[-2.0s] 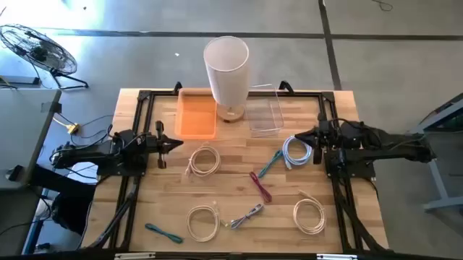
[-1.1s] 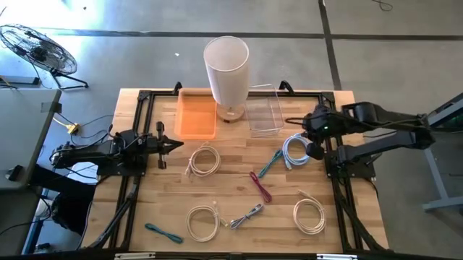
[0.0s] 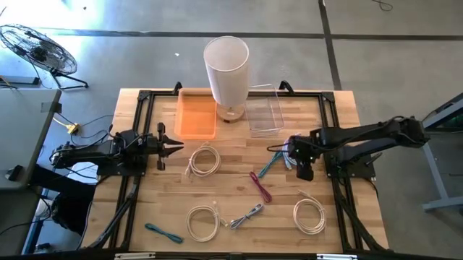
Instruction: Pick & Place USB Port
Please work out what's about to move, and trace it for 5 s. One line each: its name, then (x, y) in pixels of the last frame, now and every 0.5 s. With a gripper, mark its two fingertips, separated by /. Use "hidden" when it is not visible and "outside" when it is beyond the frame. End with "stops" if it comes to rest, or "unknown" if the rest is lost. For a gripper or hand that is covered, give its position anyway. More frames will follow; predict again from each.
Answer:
light blue coiled cable: (297, 150) (296, 150) (295, 149) (293, 148) (290, 147) (283, 149) (270, 136) (259, 145) (248, 153) (237, 161) (240, 166)
robot's left gripper: (184, 146)/(184, 149) (184, 146)/(184, 149) (184, 146)/(184, 149) (184, 147)/(184, 150) (184, 147)/(184, 150) (183, 146)/(183, 149) (172, 136)/(172, 139) (167, 131)/(167, 137) (179, 129)/(177, 142) (205, 134)/(200, 147) (224, 143)/(216, 155)
robot's right gripper: (297, 170)/(298, 162) (295, 166)/(296, 158) (289, 163)/(292, 155) (287, 158)/(289, 153) (286, 157)/(287, 156) (278, 160)/(278, 159) (267, 148)/(267, 147) (257, 144)/(256, 142) (255, 164)/(253, 163) (252, 175)/(251, 173) (256, 178)/(254, 177)

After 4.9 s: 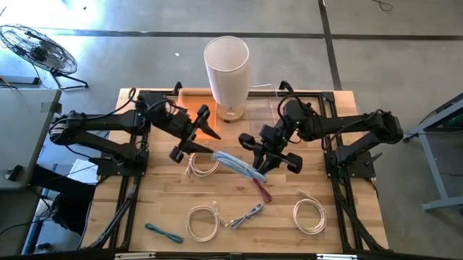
light blue coiled cable: (239, 166) (240, 168) (241, 166) (240, 163) (239, 162) (229, 165) (198, 131) (181, 108) (185, 110) hidden hidden
robot's left gripper: (221, 140)/(214, 153) (220, 155)/(209, 166) (223, 156)/(212, 166) (229, 147)/(220, 159) (225, 152)/(223, 156) (219, 154)/(216, 157) (180, 111)/(181, 115) (172, 107)/(173, 110) (187, 111)/(187, 114) (191, 112)/(190, 116) (190, 103)/(189, 113)
robot's right gripper: (255, 178)/(253, 177) (255, 179)/(253, 178) (254, 174)/(252, 173) (253, 173)/(251, 172) (252, 173)/(250, 172) (249, 167)/(241, 161) (241, 143)/(236, 139) (239, 142)/(236, 138) (240, 148)/(237, 144) (253, 147)/(248, 143) (259, 149)/(254, 144)

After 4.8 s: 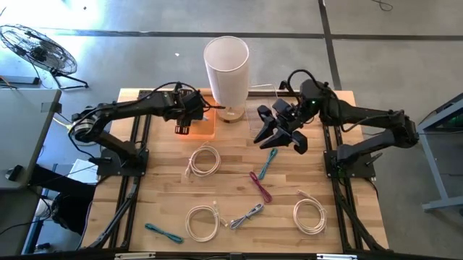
white coiled cable: (204, 161) (204, 161) (204, 161) (204, 161) (204, 161) (204, 161) (204, 161) (203, 158) (198, 147) (195, 129) (192, 110)
robot's left gripper: (189, 106)/(188, 117) (189, 100)/(188, 108) (186, 133)/(182, 141) (178, 160)/(174, 168) (195, 164)/(190, 171) (202, 166)/(197, 173) (200, 169)/(195, 175) (195, 178)/(194, 179) (189, 157)/(188, 158) (185, 135)/(184, 137) (182, 121)/(181, 122)
robot's right gripper: (259, 147)/(254, 142) (258, 148)/(254, 143) (264, 149)/(258, 144) (271, 149)/(269, 143) (274, 157)/(273, 151) (277, 166)/(276, 159) (275, 166)/(274, 160) (274, 166)/(273, 159) (275, 167)/(274, 160) (270, 173)/(268, 166) (269, 169)/(266, 162)

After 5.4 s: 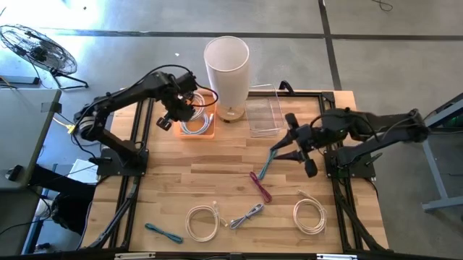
robot's left gripper: (182, 119)/(181, 120) (188, 121)/(187, 122) (190, 117)/(186, 121) (181, 142)/(178, 146) (179, 170)/(174, 173) (195, 160)/(191, 168) (200, 148)/(199, 156) (203, 151)/(202, 160) (202, 154)/(201, 162) (201, 155)/(199, 163) (200, 159)/(197, 167)
robot's right gripper: (273, 158)/(271, 150) (278, 151)/(275, 144) (278, 152)/(275, 144) (278, 152)/(275, 145) (279, 159)/(277, 152) (267, 166)/(264, 159) (278, 165)/(276, 160) (274, 166)/(271, 161) (270, 164)/(267, 159) (267, 167)/(264, 163) (268, 169)/(265, 165)

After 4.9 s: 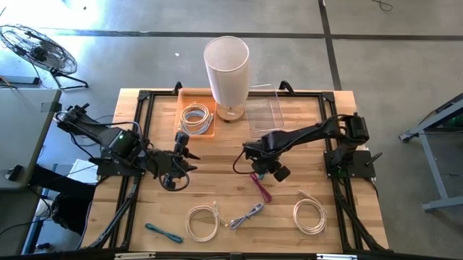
teal bundled cable: (268, 164) (266, 162) (265, 156) (271, 132) (274, 110) (271, 106) (259, 114) stops
robot's left gripper: (200, 159)/(198, 167) (199, 162)/(196, 170) (198, 158)/(196, 166) (190, 128)/(190, 135) (185, 119)/(185, 125) (174, 117)/(174, 123) (173, 120)/(173, 126) (175, 137)/(173, 144) (175, 147)/(172, 155) (174, 155)/(170, 162) (172, 159)/(168, 166)
robot's right gripper: (269, 170)/(265, 166) (268, 168)/(266, 165) (270, 155)/(270, 154) (270, 136)/(270, 135) (267, 100)/(268, 100) (268, 93)/(270, 92) (262, 87)/(268, 84) (253, 139)/(251, 134) (261, 168)/(260, 161) (261, 182)/(263, 175) (258, 187)/(262, 182)

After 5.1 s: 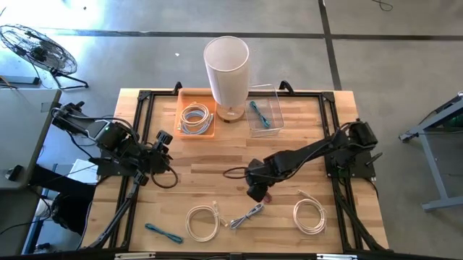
maroon bundled cable: (260, 187) (260, 187) (260, 187) (260, 187) (263, 184) (276, 156) (270, 110) (265, 108) (255, 119) stops
robot's left gripper: (172, 159)/(168, 166) (173, 159)/(168, 166) (173, 158)/(169, 165) (173, 157)/(169, 164) (180, 152)/(177, 159) (181, 136)/(181, 143) (180, 131)/(180, 138) (173, 128)/(172, 135) (173, 128)/(171, 135) (171, 149)/(169, 156) (173, 168)/(171, 176)
robot's right gripper: (258, 188)/(262, 182) (256, 187)/(260, 182) (256, 189)/(260, 183) (259, 190)/(262, 185) (264, 181)/(264, 180) (273, 155)/(274, 154) (266, 114)/(266, 113) (264, 107)/(265, 107) (260, 105)/(264, 102) (260, 104)/(263, 101) (253, 127)/(254, 122)

